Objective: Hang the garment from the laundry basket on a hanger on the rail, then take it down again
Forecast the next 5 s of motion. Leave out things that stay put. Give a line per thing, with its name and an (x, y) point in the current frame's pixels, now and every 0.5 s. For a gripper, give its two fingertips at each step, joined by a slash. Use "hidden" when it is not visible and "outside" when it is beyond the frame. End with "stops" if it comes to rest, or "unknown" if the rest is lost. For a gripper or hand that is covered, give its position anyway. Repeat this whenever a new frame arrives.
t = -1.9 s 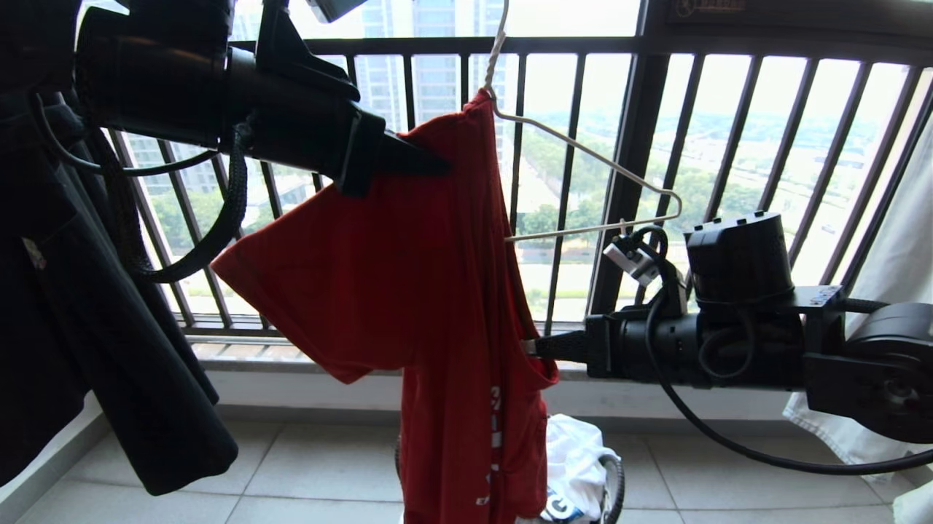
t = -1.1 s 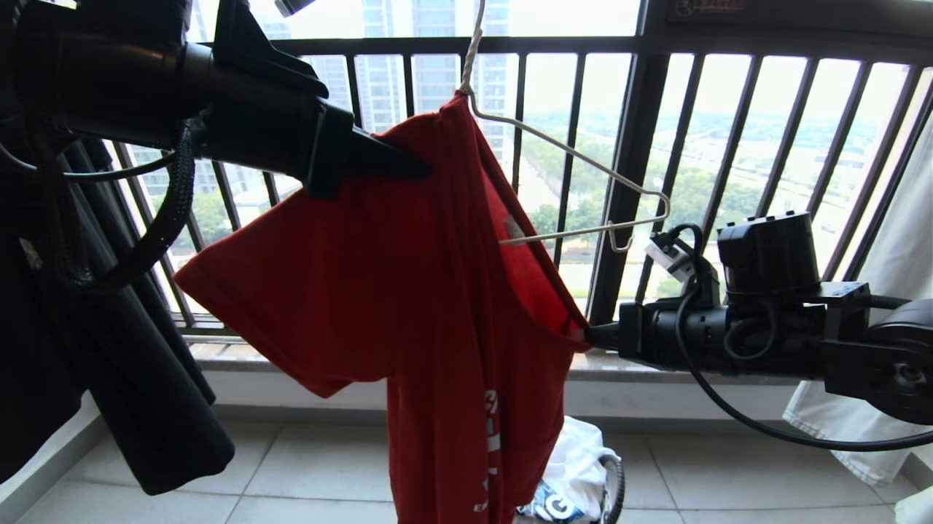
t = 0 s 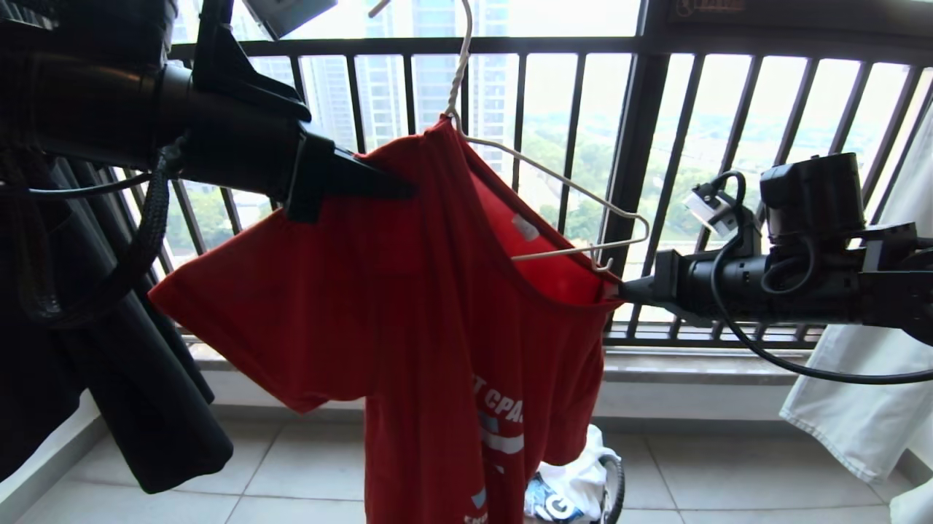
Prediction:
red T-shirt: (411, 332) (434, 343) (445, 349) (437, 348) (430, 346) (448, 349) (462, 356) (475, 363) (488, 371) (497, 379) (505, 388)
white wire hanger: (452, 167) (452, 183) (455, 192) (450, 189) (445, 185) (448, 198) (459, 213) (472, 228) (485, 243) (497, 265) (510, 288)
robot's left gripper: (408, 181)/(412, 184) (412, 196)/(416, 199) (413, 208)/(417, 211) (405, 188)/(409, 191) (402, 200)/(406, 203) (410, 208)/(414, 211) (421, 208)/(425, 210) (446, 235)/(452, 238) (450, 268)/(456, 272) (466, 310)/(471, 314) (486, 328)/(492, 331)
robot's right gripper: (610, 291)/(611, 292) (630, 275)/(631, 276) (640, 259)/(641, 259) (637, 263)/(637, 263) (644, 256)/(645, 257) (650, 216)/(651, 217) (626, 179)/(627, 180) (603, 156)/(605, 157) (596, 160)/(597, 160) (570, 169)/(571, 169) (552, 175)/(554, 174)

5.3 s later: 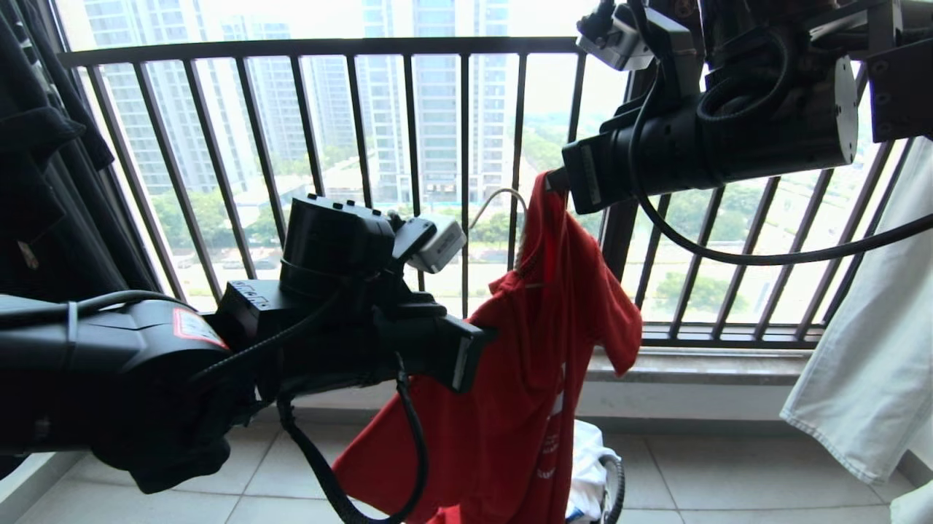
red T-shirt: (510, 393) (516, 386) (522, 378) (531, 376) (528, 370) (527, 366) (523, 362) (522, 359) (516, 354) (513, 350) (506, 341)
white wire hanger: (518, 303) (524, 290) (531, 277) (544, 271) (540, 252) (537, 244) (532, 232) (527, 224) (523, 214) (521, 206) (506, 194)
robot's left gripper: (492, 327)/(498, 330) (495, 302)/(502, 305) (511, 295)/(518, 296) (529, 301)/(536, 303) (524, 274)/(532, 276) (522, 270)/(530, 272) (521, 255)/(529, 256) (521, 255)/(529, 257) (519, 251)/(527, 252) (518, 240)/(526, 240) (505, 226)/(513, 227)
robot's right gripper: (543, 181)/(544, 181) (560, 173)/(561, 172) (574, 172)/(575, 171) (556, 157)/(557, 156) (551, 159)/(553, 159) (552, 156)/(553, 155) (548, 156)/(550, 155) (532, 160)/(556, 148) (515, 171)/(582, 138) (516, 179)/(601, 137) (604, 187)/(659, 154)

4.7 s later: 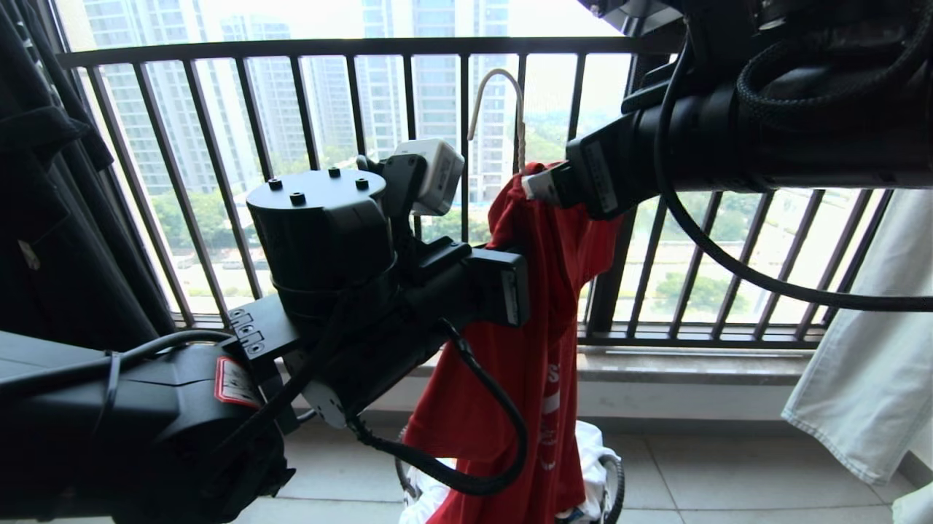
red T-shirt: (513, 349) (502, 340) (481, 376) (471, 393) (475, 408) (484, 421) (491, 429) (494, 431) (499, 431) (513, 432) (530, 434)
white wire hanger: (520, 205) (499, 192) (491, 234) (486, 253) (482, 270) (480, 287) stops
robot's left gripper: (516, 238)/(524, 239) (492, 221)/(500, 221) (476, 272)/(483, 274) (465, 285)/(471, 288) (459, 333)/(465, 338) (451, 334)/(456, 339) (461, 361)/(467, 368) (457, 359)/(462, 366) (447, 351)/(452, 359) stops
robot's right gripper: (530, 182)/(618, 137) (641, 180)/(678, 157) (687, 179)/(688, 178) (657, 214)/(681, 179) (594, 245)/(619, 183) (581, 309)/(597, 231) (589, 368)/(585, 266) (588, 391)/(572, 282) (574, 382)/(558, 281) (571, 329)/(568, 312) (580, 323)/(578, 314)

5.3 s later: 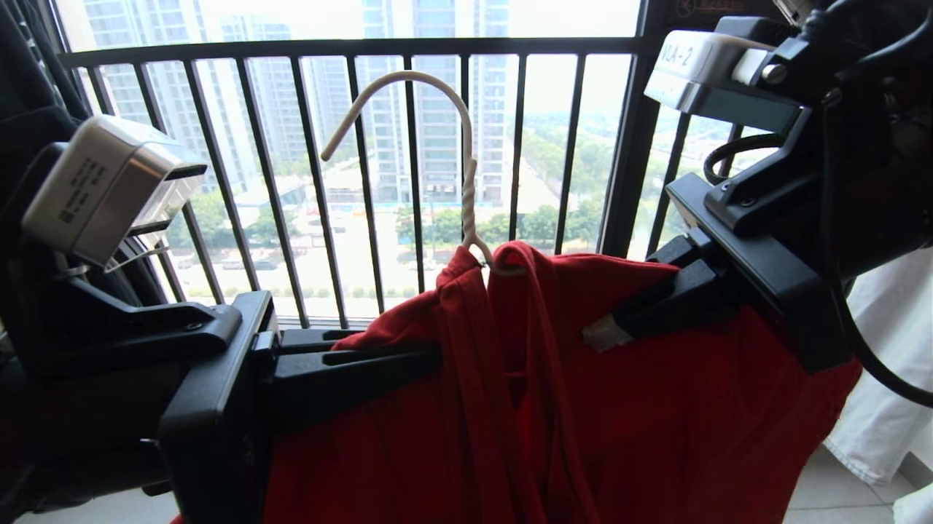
red T-shirt: (528, 434) (532, 426) (551, 409) (566, 377) (590, 329) (645, 307) (694, 295) (725, 311) (753, 325) (771, 336) (782, 342)
white wire hanger: (481, 291) (485, 277) (502, 257) (526, 220) (562, 160) (635, 131) (709, 112) (787, 124) (850, 138) (881, 158) (901, 173)
robot's left gripper: (438, 345)/(442, 354) (419, 331)/(443, 381) (358, 249)/(397, 315) (259, 150)/(280, 161) (247, 100)/(249, 100) (246, 105)/(249, 105) (204, 160)/(206, 159) (171, 190)/(173, 189) (153, 185)/(156, 185) (131, 155)/(134, 155) (83, 130)/(85, 129)
robot's right gripper: (581, 324)/(579, 314) (588, 321)/(586, 312) (599, 308)/(598, 301) (611, 272)/(611, 266) (618, 192)/(621, 189) (690, 160)/(695, 158) (741, 188)/(745, 186) (829, 197)/(835, 195) (871, 218)/(877, 215) (904, 248)/(910, 245) (925, 265)/(931, 262)

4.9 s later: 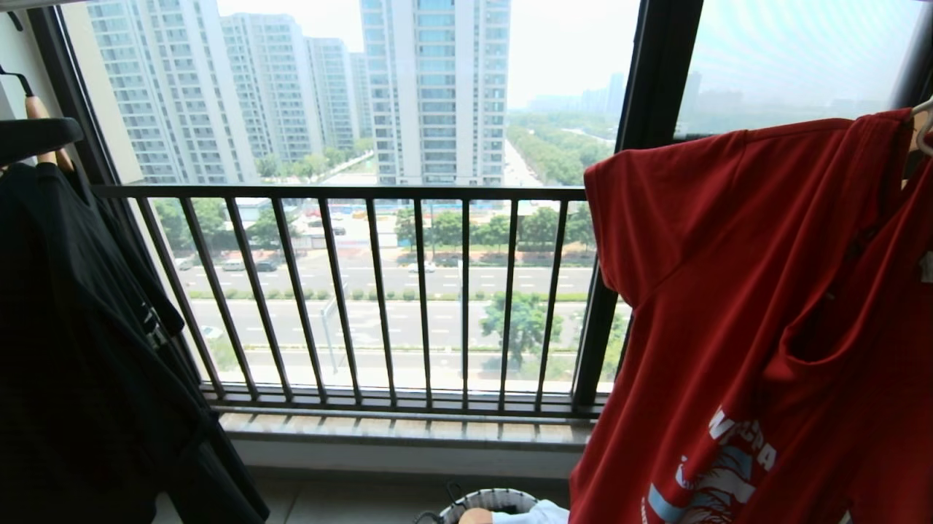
white wire hanger: (897, 172) (911, 178) (911, 180) (916, 182) (892, 185) (847, 186) (817, 188) (804, 191) (790, 195) (786, 200) (782, 205)
robot's left gripper: (86, 131)/(89, 131) (83, 132)/(86, 131) (83, 131)/(85, 130) (90, 134)/(92, 133) (93, 133)/(96, 133) (88, 131)/(90, 130) (78, 127)/(80, 126) (70, 123)/(72, 122) (68, 121)/(71, 121) (66, 120)/(69, 120) (62, 117)/(64, 116)
robot's right gripper: (922, 260)/(928, 258) outside outside outside (919, 258)/(926, 256) (851, 252)/(858, 250) (831, 238)/(838, 236) (821, 230)/(828, 229) (807, 236)/(814, 235) (805, 239)/(811, 237) (802, 246)/(815, 242)

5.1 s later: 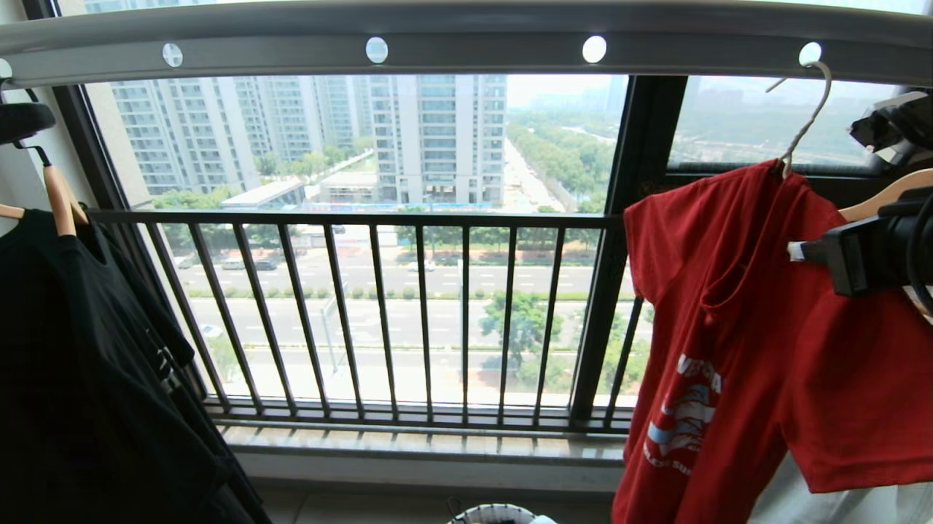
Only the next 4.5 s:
red T-shirt: (765, 352) (757, 354) (750, 356) (732, 355) (707, 352) (709, 352) (711, 352) (699, 352) stops
white wire hanger: (781, 207) (773, 207) (764, 207) (755, 206) (746, 205) (751, 206) (756, 208) (754, 207) stops
robot's left gripper: (62, 117)/(64, 116) (63, 119)/(65, 119) (69, 116)/(71, 115) (30, 156)/(32, 156) outside outside outside outside stops
robot's right gripper: (793, 249)/(825, 240) (783, 253)/(859, 233) (851, 253)/outside outside outside outside outside outside outside outside

